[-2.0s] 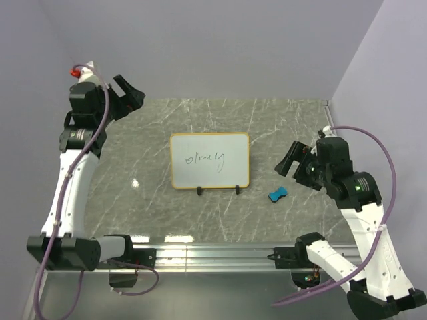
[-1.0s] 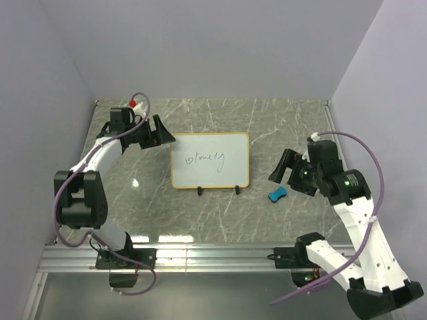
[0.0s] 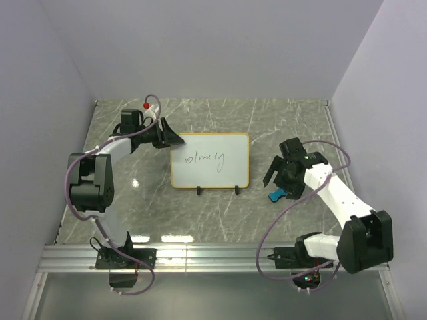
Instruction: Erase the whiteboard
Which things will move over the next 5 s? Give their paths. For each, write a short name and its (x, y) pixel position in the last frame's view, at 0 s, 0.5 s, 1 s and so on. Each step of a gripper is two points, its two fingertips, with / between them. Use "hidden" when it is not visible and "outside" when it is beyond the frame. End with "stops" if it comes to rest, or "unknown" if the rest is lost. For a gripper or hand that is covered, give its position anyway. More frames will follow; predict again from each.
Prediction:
yellow-framed whiteboard: (209, 161) (210, 161) (210, 162) (215, 161) (217, 161) stops
blue bone-shaped eraser: (278, 194) (278, 194) (278, 193) (273, 177) (223, 161) (200, 157) (201, 159) (215, 160) (198, 162) (207, 171) (201, 173)
robot's left gripper: (179, 143)/(184, 141) (181, 148)/(185, 146) (180, 149)/(184, 148) (186, 148)/(187, 148) (187, 150)/(188, 149) stops
robot's right gripper: (266, 186)/(285, 196) (267, 188)/(281, 196) (274, 192)/(279, 194) (270, 176)/(275, 178) (214, 145)/(219, 146) (190, 155)/(195, 155) (201, 160)/(206, 161) (210, 158)/(215, 159) (192, 161)/(198, 161) (203, 170)/(209, 169) (197, 172)/(203, 171)

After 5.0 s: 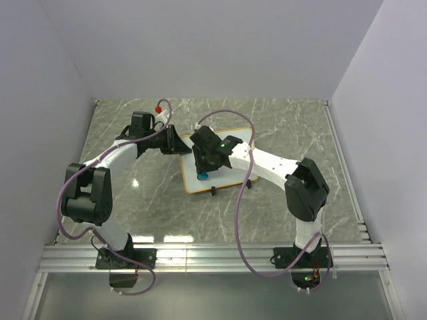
blue bone-shaped eraser: (202, 173) (198, 171) (210, 167) (217, 162) (224, 134) (230, 157) (226, 154) (233, 149) (226, 156) (238, 154) (234, 147)
robot's right gripper: (198, 172)/(203, 171) (194, 170)/(199, 168) (206, 165)/(212, 164) (214, 165)/(219, 165) (222, 126)/(227, 126) (229, 156)/(235, 156) (223, 146)/(228, 147) (227, 151)/(233, 151) (225, 149)/(230, 150) (238, 161)/(243, 162) (234, 154)/(239, 155)

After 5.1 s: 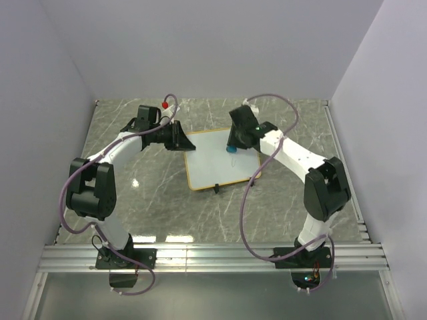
yellow-framed whiteboard: (223, 157) (223, 157) (223, 157) (223, 157) (223, 157) (223, 157) (219, 155) (211, 152) stops
blue bone-shaped eraser: (233, 145) (231, 149) (233, 160) (232, 149) (246, 171) (258, 156) (281, 164) (278, 175) stops
robot's left gripper: (193, 149)/(194, 148) (193, 149)/(194, 149) (194, 148)/(195, 148) (194, 148)/(195, 148) (194, 148)/(195, 148) (193, 147)/(195, 147) (187, 149)/(192, 148) (165, 150)/(177, 148) (163, 142)/(176, 139) (166, 133)/(181, 131) (169, 133)/(184, 131)
robot's right gripper: (230, 143)/(235, 145) (231, 150)/(236, 151) (232, 164)/(238, 164) (226, 140)/(231, 141) (242, 178)/(248, 178) (266, 137)/(271, 140) (276, 167)/(280, 170) (272, 170)/(282, 176) (271, 166)/(288, 175) (275, 159)/(291, 168) (277, 157)/(294, 167)

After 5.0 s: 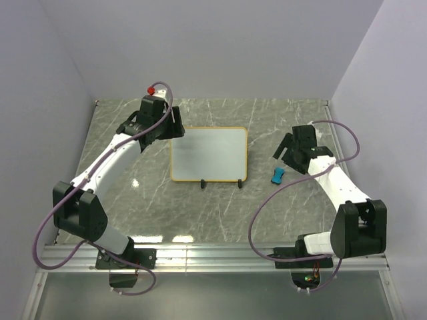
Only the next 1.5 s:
robot's left gripper: (169, 132)/(184, 130) (151, 125)/(168, 122) (129, 138)/(148, 131) (130, 136)/(148, 128)
robot's right gripper: (277, 157)/(294, 167) (282, 135)/(299, 146) (286, 125)/(303, 136) (285, 147)/(300, 156)

